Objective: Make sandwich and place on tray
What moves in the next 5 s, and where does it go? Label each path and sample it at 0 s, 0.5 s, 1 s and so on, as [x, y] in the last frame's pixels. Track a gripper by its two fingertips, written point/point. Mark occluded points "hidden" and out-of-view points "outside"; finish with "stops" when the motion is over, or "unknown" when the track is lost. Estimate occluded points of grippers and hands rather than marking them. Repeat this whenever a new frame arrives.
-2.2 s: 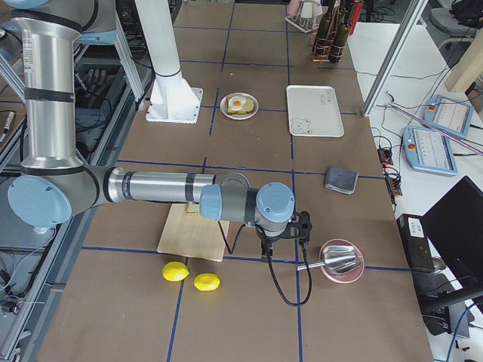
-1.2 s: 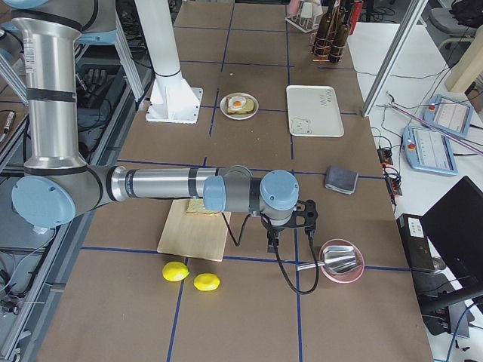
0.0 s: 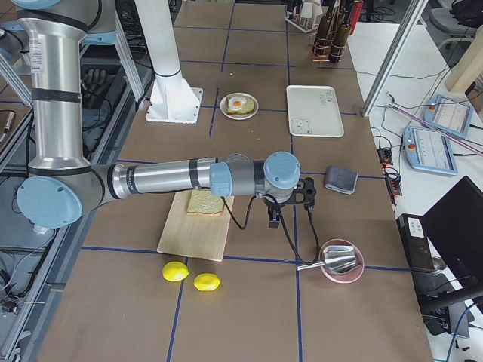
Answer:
plain bread slice: [205, 202] [205, 202] [205, 202] [205, 202] [205, 202] [205, 202] [205, 202] [207, 199] [211, 189] [216, 180] [225, 163]
robot's left gripper: [295, 17]/[290, 22] [287, 37]/[283, 41] [285, 44]/[282, 48] stops
robot's right gripper: [272, 193]/[272, 219] [268, 189]/[267, 213] [248, 194]/[246, 218] [228, 191]/[224, 213] [211, 196]/[208, 218] [206, 200]/[203, 220] [204, 204]/[201, 221] [202, 209]/[201, 219] [202, 212]/[202, 214] [208, 200]/[207, 202] [225, 171]/[225, 172]

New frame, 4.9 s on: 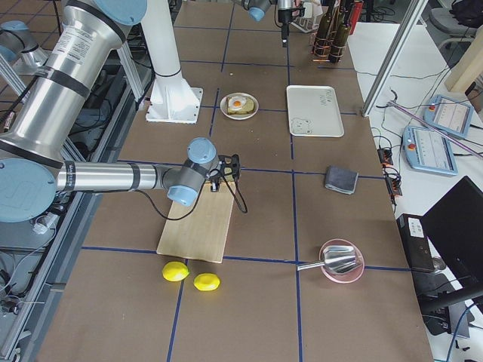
plain bread slice: [219, 173] [239, 137] [245, 116] [242, 103] stops
robot's left gripper: [285, 45]/[283, 48] [284, 45]/[283, 49] [284, 45]/[282, 48] [283, 45]/[282, 48] [283, 45]/[282, 48] [282, 47]/[281, 50] [267, 63]/[267, 66] [251, 79]/[251, 84] [240, 89]/[240, 93] [237, 94]/[237, 97] [236, 97]/[236, 98]
robot's right gripper: [218, 182]/[218, 184] [240, 140]/[239, 142] [242, 108]/[241, 109] [238, 103]/[238, 105] [238, 103]/[238, 105] [243, 97]/[242, 109] [256, 102]/[254, 116] [266, 112]/[266, 126] [272, 116]/[273, 131] stops

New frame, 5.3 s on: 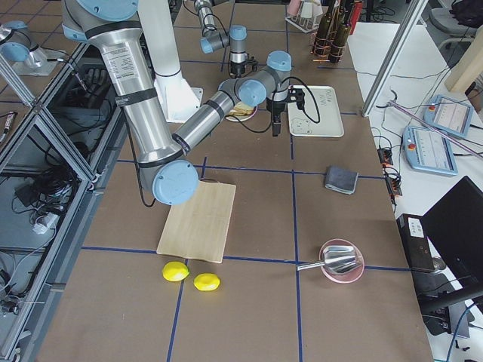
plain bread slice: [241, 102] [252, 92] [274, 92] [297, 92] [318, 94] [319, 101] [319, 105] stops
round white plate: [239, 106] [249, 98] [271, 98] [295, 98] [315, 99] [315, 104] stops
bread slice with fried egg: [240, 106] hidden hidden hidden [313, 99] [313, 105] stops
robot's left gripper: [237, 97]/[237, 97] [244, 92]/[244, 92] [269, 86]/[270, 86] [292, 90]/[292, 90] [298, 94]/[299, 94] [298, 95]/[300, 95] [291, 78]/[300, 80] [299, 44]/[300, 51] [305, 6]/[300, 16] outside/[293, 7] outside/[285, 1]
robot's right gripper: [273, 121]/[275, 136] [274, 135]/[278, 151] [275, 159]/[282, 177] [280, 193]/[288, 215] [282, 202]/[290, 225] [284, 203]/[289, 226] [285, 204]/[290, 227] [285, 205]/[290, 229] [286, 207]/[290, 231] stops

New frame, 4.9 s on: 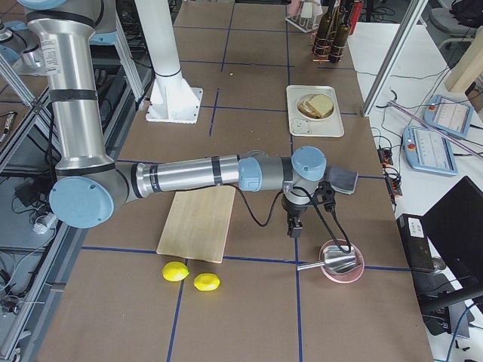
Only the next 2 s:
robot's left gripper: outside/[288, 5] outside outside stops
robot's right gripper: [286, 208]/[290, 233] [287, 216]/[290, 242] [284, 229]/[284, 256] [279, 231]/[277, 259] [267, 227]/[265, 255]

